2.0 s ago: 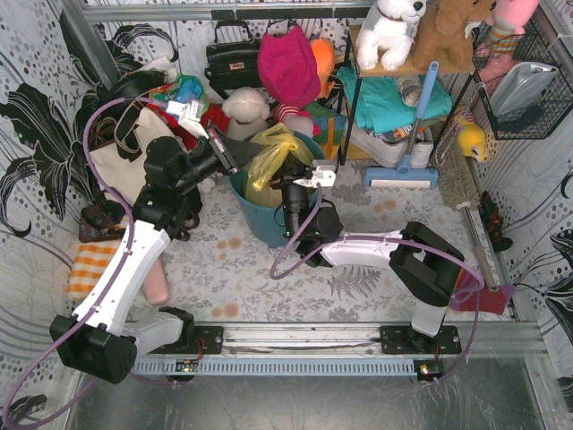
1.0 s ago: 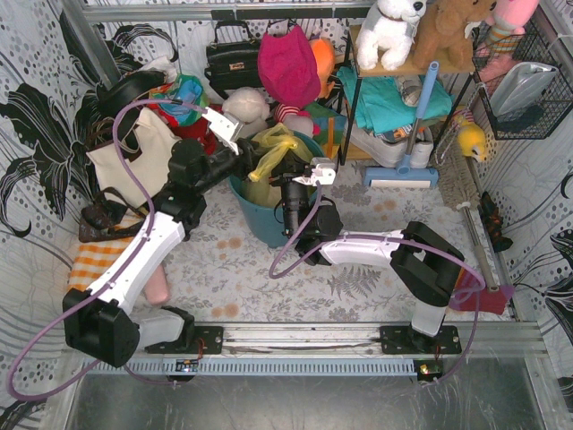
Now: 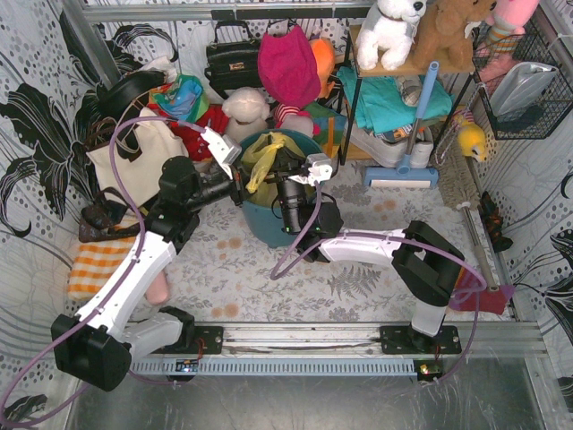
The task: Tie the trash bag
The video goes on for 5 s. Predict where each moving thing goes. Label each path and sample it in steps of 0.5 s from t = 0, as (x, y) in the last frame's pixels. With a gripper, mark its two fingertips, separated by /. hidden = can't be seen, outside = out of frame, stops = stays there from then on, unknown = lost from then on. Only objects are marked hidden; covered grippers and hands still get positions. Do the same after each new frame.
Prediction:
yellow trash bag: (273, 168) (269, 169) (263, 170) stops
robot's left gripper: (273, 179)/(273, 179) (274, 186)/(276, 190) (247, 173)/(256, 183) (217, 149)/(234, 158) (232, 136)/(249, 138) (247, 153)/(262, 155) (247, 158)/(263, 161) (232, 145)/(251, 146) (236, 149)/(248, 148) (245, 146)/(245, 146) (249, 142)/(249, 142)
robot's right gripper: (272, 134)/(272, 134) (264, 130)/(264, 130) (255, 139)/(255, 139) (242, 151)/(242, 151) (240, 154)/(240, 154) (240, 154)/(240, 154) (240, 153)/(240, 153) (240, 150)/(240, 150) (241, 150)/(241, 150) (241, 149)/(241, 149) (244, 157)/(248, 151)

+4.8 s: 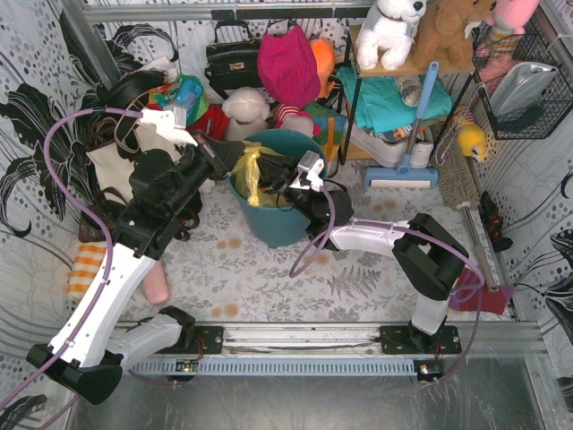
robot's left gripper: (245, 145)/(245, 145) (249, 140)/(249, 140) (256, 141)/(256, 141) (259, 142)/(259, 142) (259, 142)/(260, 143) (237, 134)/(254, 139) (254, 146)/(268, 147) (253, 150)/(254, 150) (248, 144)/(255, 145) (254, 144)/(256, 144) (252, 142)/(252, 142)
robot's right gripper: (242, 149)/(242, 149) (249, 165)/(255, 158) (276, 173)/(284, 162) (256, 150)/(269, 135) (256, 147)/(256, 147) stops

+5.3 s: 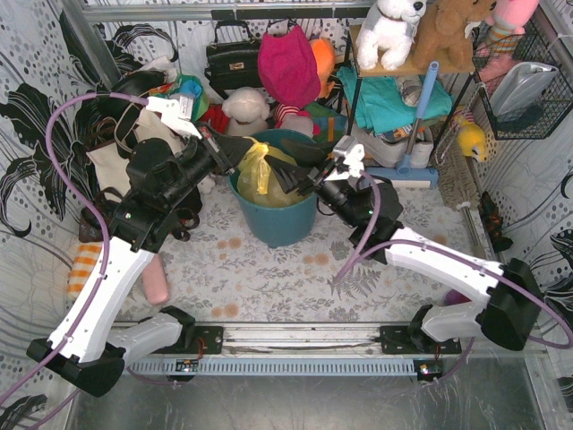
yellow trash bag: (269, 176) (268, 175) (268, 175) (269, 175) (271, 175) (278, 175) (279, 172) (271, 168) (263, 165) (265, 165) (271, 175)
robot's left gripper: (251, 141)/(251, 141) (253, 141)/(253, 141) (253, 143)/(253, 143) (254, 142)/(254, 142) (254, 142)/(254, 142) (253, 143)/(253, 143) (234, 135)/(234, 135) (232, 97)/(232, 97) (255, 95)/(255, 95) (266, 85)/(266, 85) (270, 108)/(270, 108)
robot's right gripper: (266, 155)/(279, 141) (265, 177)/(277, 167) (262, 176)/(268, 172) (280, 165)/(281, 164) (295, 163)/(295, 163) (320, 143)/(320, 143) (344, 130)/(344, 130) (288, 136)/(288, 136) (248, 210)/(248, 210) (249, 198)/(249, 198) (259, 227)/(259, 227)

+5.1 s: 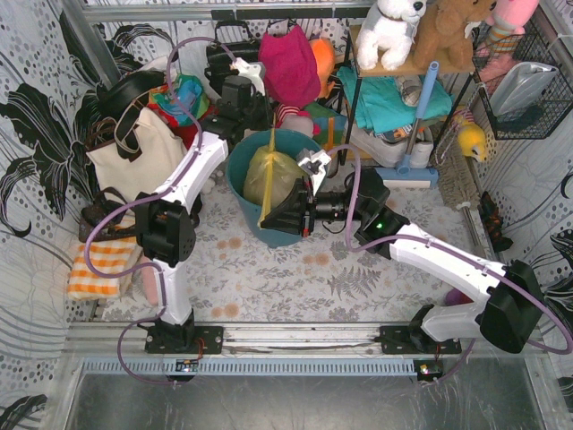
robot's left gripper: (269, 113)/(269, 113) (265, 84)/(265, 84) (267, 104)/(267, 104) (260, 57)/(260, 57) (268, 96)/(268, 96) (270, 98)/(270, 98) (270, 101)/(270, 101) (271, 90)/(271, 90) (275, 65)/(275, 65) (276, 96)/(281, 100) (228, 69)/(254, 77)
robot's right gripper: (259, 225)/(259, 225) (265, 216)/(265, 216) (261, 208)/(261, 208) (270, 166)/(270, 166) (277, 184)/(289, 174) (296, 243)/(306, 207) (269, 237)/(275, 202) (259, 194)/(259, 194) (251, 131)/(251, 131) (254, 150)/(263, 138) (285, 136)/(323, 102)

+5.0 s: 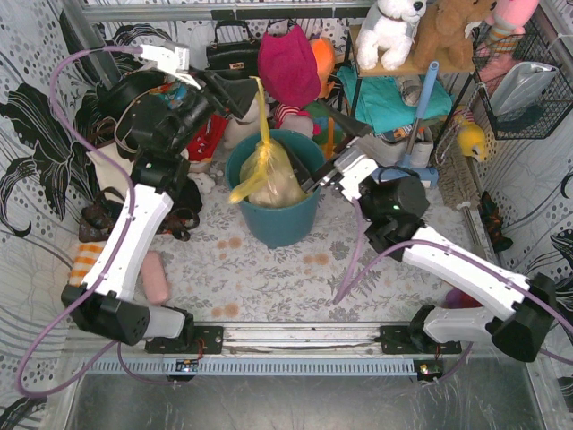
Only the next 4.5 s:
robot's left gripper: (235, 69)/(258, 78) (229, 106)/(258, 119) (177, 142)/(212, 136) (175, 202)/(204, 193) (181, 191)/(211, 188) (183, 209)/(212, 206) (185, 204)/(213, 201) stops
robot's right gripper: (280, 138)/(316, 104) (337, 152)/(374, 132) (387, 164)/(424, 160) (401, 204)/(433, 204) stops

